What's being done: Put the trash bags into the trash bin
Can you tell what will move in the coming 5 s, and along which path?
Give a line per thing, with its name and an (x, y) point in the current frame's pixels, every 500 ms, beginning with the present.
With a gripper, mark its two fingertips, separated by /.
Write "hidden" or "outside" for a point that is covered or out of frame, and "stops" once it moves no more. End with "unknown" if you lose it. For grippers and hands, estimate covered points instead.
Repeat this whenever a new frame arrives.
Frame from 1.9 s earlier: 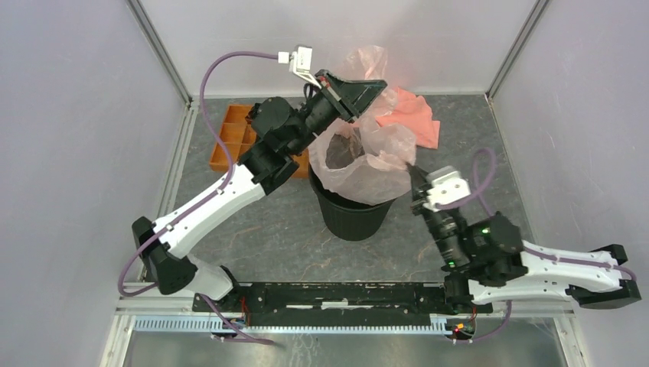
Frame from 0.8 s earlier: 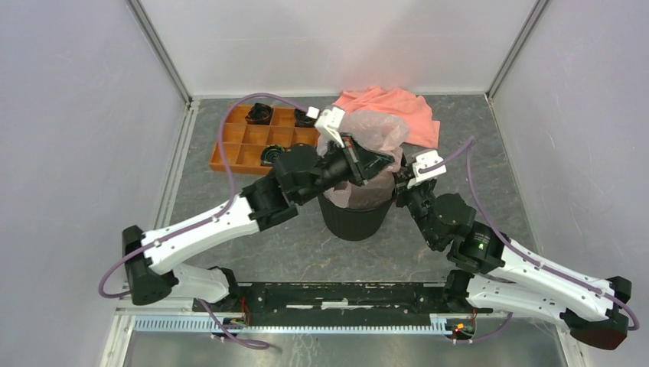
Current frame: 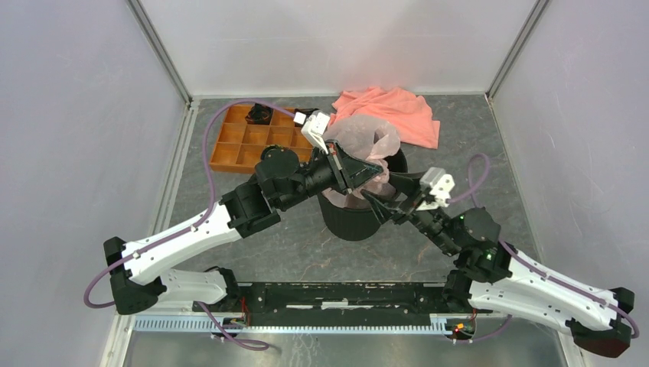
translucent pink trash bag: (360, 160) (360, 161) (359, 163) (354, 166) (353, 173) (353, 178) (357, 176) stops
robot's left gripper: (382, 167)/(382, 167) (378, 174)/(378, 174) (344, 147)/(369, 154) (341, 97)/(373, 98) (362, 151)/(377, 155) (348, 163)/(373, 170) (305, 127)/(339, 132) (301, 130)/(334, 137) (301, 147)/(332, 155) (343, 180)/(359, 184) (319, 137)/(348, 141)
robot's right gripper: (361, 189)/(377, 171) (363, 180)/(379, 164) (372, 175)/(372, 175) (361, 191)/(361, 191) (373, 184)/(373, 184) (370, 175)/(370, 175) (386, 166)/(386, 166) (358, 141)/(358, 141) (371, 131)/(371, 131) (357, 130)/(357, 130) (356, 138)/(356, 138)

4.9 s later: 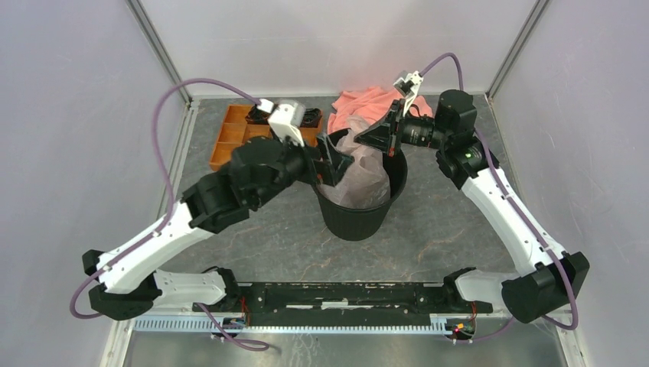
translucent pink trash bag: (358, 170) (353, 172) (352, 171) (349, 166) (348, 164) (351, 163) (351, 171) (348, 175) (343, 173) stops
robot's left gripper: (323, 151)/(352, 157) (329, 126)/(352, 124) (349, 121)/(350, 121) (332, 109)/(332, 109) (293, 104)/(293, 104) (275, 115)/(275, 115) (276, 138)/(276, 138) (274, 163)/(274, 163) (271, 159)/(271, 159) (267, 169)/(284, 158) (294, 171)/(305, 160)
robot's right gripper: (356, 137)/(356, 137) (353, 140)/(353, 140) (354, 144)/(355, 143) (353, 160)/(359, 150) (400, 149)/(400, 149) (425, 146)/(425, 146) (412, 166)/(426, 160) (393, 178)/(417, 173) (400, 161)/(404, 160) (402, 163)/(402, 163) (396, 167)/(396, 167)

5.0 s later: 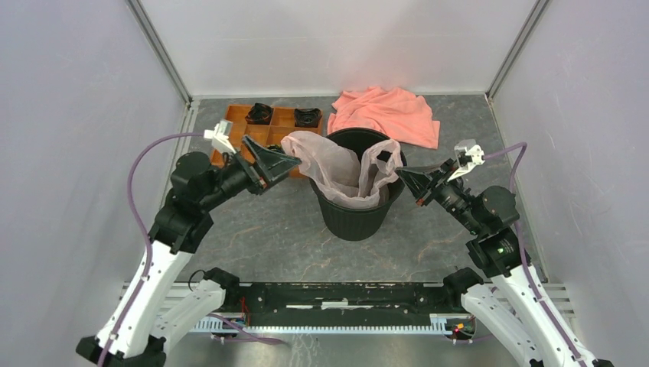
translucent pink trash bag: (345, 171) (347, 173) (343, 176) (346, 182) (350, 184) (354, 180) (351, 181) (352, 181) (354, 180) (355, 177) (356, 171)
robot's left gripper: (290, 171)/(301, 160) (304, 162)/(315, 156) (305, 173)/(305, 173) (304, 199)/(304, 199) (299, 203)/(299, 203) (297, 198)/(299, 198) (266, 200)/(290, 198) (273, 191)/(298, 201) (279, 183)/(297, 189) (291, 161)/(294, 162) (295, 148)/(295, 148)
robot's right gripper: (396, 167)/(396, 167) (397, 169)/(397, 169) (395, 172)/(395, 172) (417, 185)/(417, 185) (420, 198)/(420, 198) (413, 196)/(417, 195) (413, 200)/(439, 191) (402, 213)/(424, 191) (409, 187)/(412, 184) (416, 158)/(416, 158) (410, 146)/(411, 146)

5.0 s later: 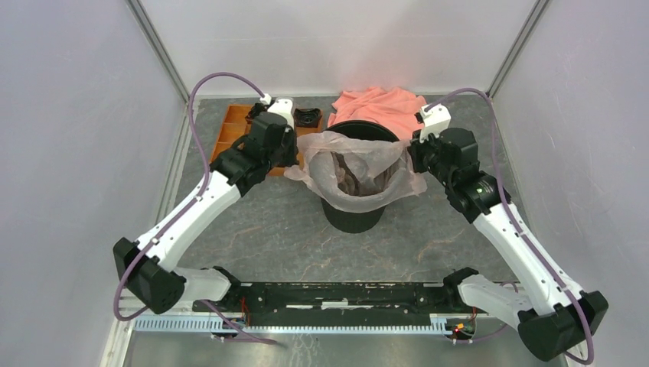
robot's left gripper: (296, 149)/(296, 149) (296, 140)/(296, 140) (303, 128)/(303, 128) (308, 140)/(308, 140) (310, 135)/(310, 135) (309, 171)/(309, 171) (314, 170)/(315, 170) (314, 169)/(314, 169) (314, 168)/(315, 168) (317, 170)/(318, 169) (311, 175)/(319, 166)
robot's right gripper: (410, 147)/(411, 146) (404, 137)/(405, 137) (404, 130)/(407, 129) (398, 133)/(402, 132) (397, 151)/(400, 151) (395, 147)/(399, 147) (405, 158)/(424, 156) (406, 163)/(428, 158) (398, 186)/(405, 185) (383, 203)/(387, 203) (418, 180)/(436, 181)

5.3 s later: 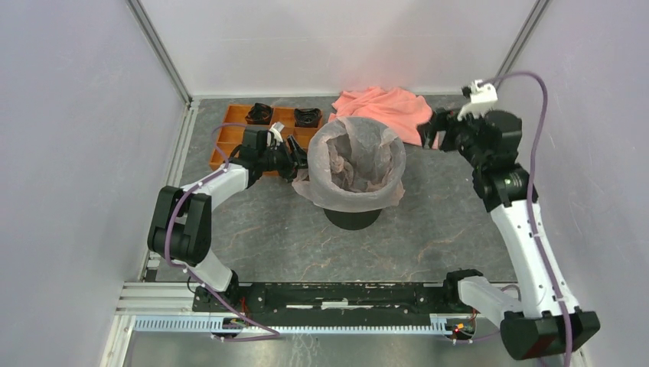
robot's right gripper: (417, 126)/(446, 122) (348, 137)/(361, 128) (367, 148)/(379, 140) (339, 147)/(356, 136) (337, 154)/(355, 144) (350, 159)/(363, 147) (350, 181)/(353, 178) (351, 195)/(356, 191) (345, 194)/(352, 188) (348, 197)/(357, 189) (347, 188)/(355, 181)

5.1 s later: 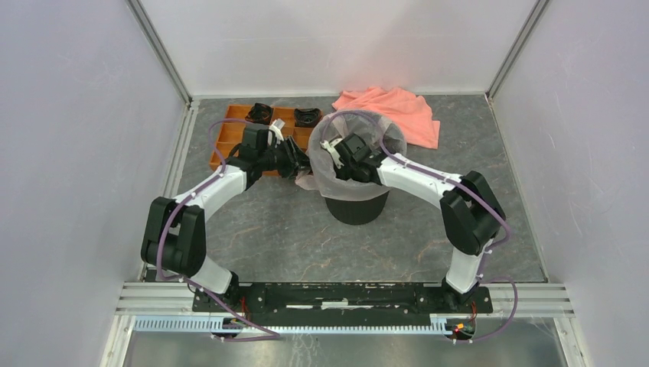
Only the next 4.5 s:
translucent pink trash bag: (355, 156) (356, 158) (356, 160) (355, 159) (358, 159) (402, 176) (429, 186) (431, 189) (422, 188) (435, 191)
black trash bin: (357, 167) (357, 167) (357, 167) (357, 167) (361, 167) (404, 183) (433, 195) (439, 199) (432, 198) (440, 199)
robot's left gripper: (314, 170)/(318, 167) (316, 169)/(317, 168) (315, 170)/(318, 168) (307, 170)/(316, 164) (301, 152)/(310, 142) (359, 183)/(371, 174) (386, 196)/(400, 188) (312, 151)/(337, 146) (320, 148)/(340, 148) (377, 194)/(388, 193)
robot's right gripper: (348, 193)/(356, 187) (345, 186)/(360, 175) (339, 166)/(361, 149) (348, 154)/(373, 134) (400, 162)/(433, 141) (427, 176)/(462, 157) (426, 179)/(461, 160) (427, 173)/(463, 158) (416, 163)/(452, 149) (422, 165)/(458, 152)

